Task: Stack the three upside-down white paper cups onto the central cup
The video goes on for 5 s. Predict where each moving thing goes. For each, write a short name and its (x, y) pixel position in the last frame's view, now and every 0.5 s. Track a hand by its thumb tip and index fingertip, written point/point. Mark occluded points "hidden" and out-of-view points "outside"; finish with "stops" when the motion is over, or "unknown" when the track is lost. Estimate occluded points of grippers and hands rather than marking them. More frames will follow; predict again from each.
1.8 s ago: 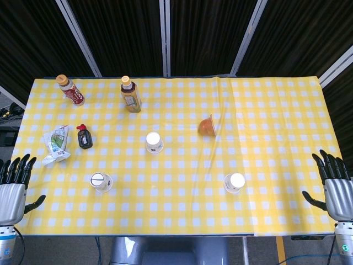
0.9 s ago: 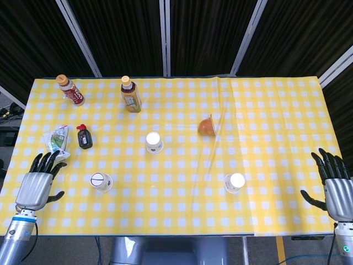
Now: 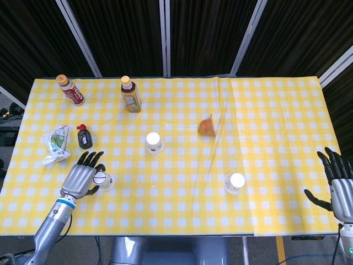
white paper cup with black line: (103, 181) (106, 174) (131, 150) (149, 138) (155, 138) stops
left robot hand: (98, 187)/(104, 169) (101, 181)/(107, 164) (125, 156)/(132, 139) (144, 143)/(151, 126) (146, 145)/(156, 118) (115, 158)/(120, 122) (75, 171)/(73, 132) (68, 173)/(63, 134) stops
right robot hand: (305, 190)/(318, 152) (307, 189)/(320, 151) (314, 184)/(331, 146) (319, 181)/(338, 144) (319, 181)/(337, 144) (302, 181)/(314, 146) (273, 183)/(277, 150) (242, 187)/(238, 161) (236, 190)/(231, 166) (236, 189)/(232, 170) (232, 186)/(229, 168)

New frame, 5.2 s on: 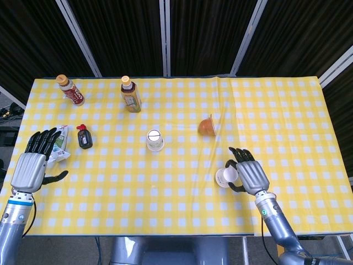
white paper cup: (227, 177) (195, 171) (180, 170) (175, 168) (174, 168) (174, 168) (174, 168) (174, 168) (174, 168) (175, 167) (171, 160)
left robot hand: (67, 171)/(61, 132) (66, 170)/(58, 130) (64, 169)/(56, 129) (64, 168)/(55, 129) (66, 170)/(58, 130) (73, 173)/(70, 133) (107, 167)/(116, 136) (144, 167)/(162, 142) (161, 170)/(179, 150) (166, 171)/(182, 155) (163, 163)/(175, 150)
right robot hand: (229, 183)/(226, 166) (199, 177)/(194, 161) (184, 177)/(178, 159) (181, 177)/(174, 154) (206, 177)/(199, 146) (258, 179)/(259, 145) (279, 182)/(286, 148) (289, 182)/(298, 147) (296, 179)/(310, 143) (301, 178)/(317, 141) (301, 178)/(317, 141)

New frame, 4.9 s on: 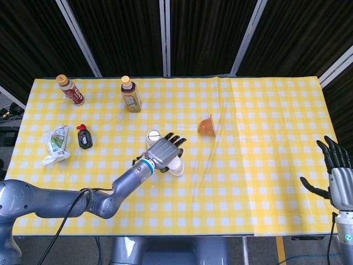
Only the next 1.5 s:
white paper cup: (175, 166) (152, 136) (150, 134) (153, 136)
left robot hand: (168, 168)/(180, 156) (144, 142)/(154, 126) (142, 139)/(151, 124) (140, 143)/(152, 117)

